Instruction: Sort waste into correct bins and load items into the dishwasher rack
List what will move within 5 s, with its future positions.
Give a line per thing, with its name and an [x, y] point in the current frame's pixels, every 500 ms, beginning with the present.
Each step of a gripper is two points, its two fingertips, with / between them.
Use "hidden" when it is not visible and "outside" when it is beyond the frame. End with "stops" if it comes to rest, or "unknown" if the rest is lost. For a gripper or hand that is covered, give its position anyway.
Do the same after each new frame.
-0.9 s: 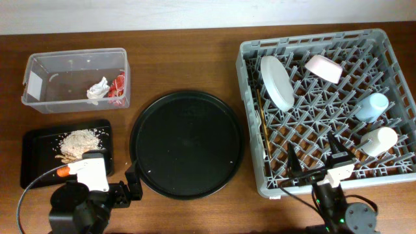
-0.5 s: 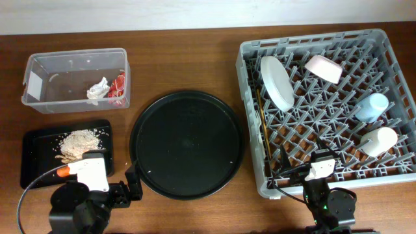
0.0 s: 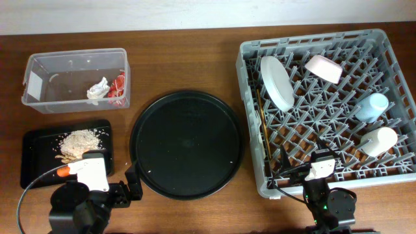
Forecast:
robot's left gripper: [98, 165]/[136, 162] [95, 166]/[134, 162] [101, 150]/[137, 147] [106, 150]/[140, 147] stops

